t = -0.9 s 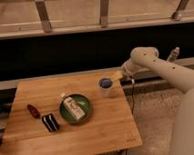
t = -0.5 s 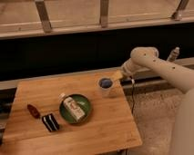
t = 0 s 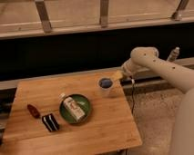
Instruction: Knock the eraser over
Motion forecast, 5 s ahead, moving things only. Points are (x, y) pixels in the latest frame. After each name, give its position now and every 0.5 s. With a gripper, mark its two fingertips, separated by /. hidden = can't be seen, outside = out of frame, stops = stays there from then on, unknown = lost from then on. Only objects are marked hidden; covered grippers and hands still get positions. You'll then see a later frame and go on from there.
robot's right gripper: (111, 80)/(125, 73) (111, 80)/(125, 73) (113, 79)/(121, 75) (117, 77)/(118, 76) (115, 75)/(116, 74) (110, 83)/(111, 83) (98, 93)/(99, 93) (96, 95)/(97, 94) (98, 95)/(99, 95) (96, 99)/(97, 99) (91, 104)/(91, 103)

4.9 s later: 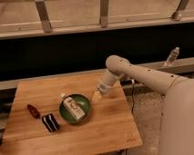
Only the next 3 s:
black and white striped eraser: (51, 123) (51, 123) (51, 123) (51, 123) (51, 123) (49, 121) (53, 115)
robot's right gripper: (92, 103)/(93, 102) (86, 107)/(86, 106) (86, 107)/(86, 106) (74, 116)/(74, 115) (60, 133)/(60, 132) (53, 133)/(53, 132) (48, 123)/(49, 122)

